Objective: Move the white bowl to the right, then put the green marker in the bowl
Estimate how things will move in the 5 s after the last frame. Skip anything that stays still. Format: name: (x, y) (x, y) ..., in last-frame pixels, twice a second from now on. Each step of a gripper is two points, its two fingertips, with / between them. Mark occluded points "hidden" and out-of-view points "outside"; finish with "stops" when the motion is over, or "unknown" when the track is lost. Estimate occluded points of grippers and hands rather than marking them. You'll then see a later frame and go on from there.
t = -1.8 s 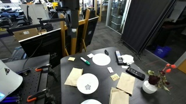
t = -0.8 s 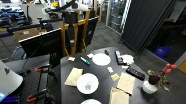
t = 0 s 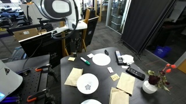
white patterned bowl: (88, 83) (88, 83) (88, 83) (88, 83) (88, 83) (88, 83) (88, 83) (89, 83) (91, 82) (94, 78) (99, 72)
gripper: (76, 56)/(80, 51) (77, 66)/(82, 60) (83, 71)/(87, 65) (83, 72)/(88, 66) (88, 75)/(92, 69) (91, 78)/(95, 71) (92, 80)/(96, 74) (92, 81)/(95, 77) (94, 79)/(94, 78) (97, 75)/(97, 74) (101, 68)/(102, 68)

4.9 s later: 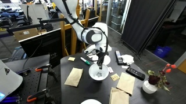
white patterned bowl: (99, 72) (101, 71) (102, 71) stops
gripper: (101, 69)/(101, 68) (103, 68)/(103, 68) (104, 68)/(104, 68) (104, 69)/(105, 65) (102, 65)/(103, 60) (94, 59)/(96, 54) (83, 53)/(87, 49) (76, 53)/(81, 49) (74, 54)/(80, 50) (75, 55)/(81, 51) (78, 56)/(84, 52)

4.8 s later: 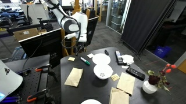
green marker: (85, 61) (85, 61) (85, 61) (85, 61) (85, 61) (85, 61) (86, 60) (88, 60) (93, 62) (97, 64) (100, 66)
gripper: (77, 56)/(83, 51) (79, 57)/(84, 53) (80, 59)/(86, 55) (81, 61)/(87, 57) (82, 62)/(87, 59) (84, 62)/(86, 61) (85, 62)/(86, 61) (88, 59)/(90, 58) (94, 60)/(96, 59) (97, 64)/(99, 62) (100, 67)/(102, 66)

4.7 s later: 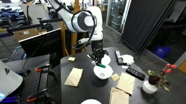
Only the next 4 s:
green marker: (99, 64) (101, 67) (103, 69) (105, 70) (105, 72) (106, 73) stops
gripper: (98, 65)/(100, 64) (101, 68)/(103, 67) (103, 70)/(105, 69) (104, 71)/(106, 70) (105, 71)/(109, 69) (104, 68)/(112, 63) (102, 58)/(110, 54) (96, 48)/(104, 44) (93, 47)/(102, 42)

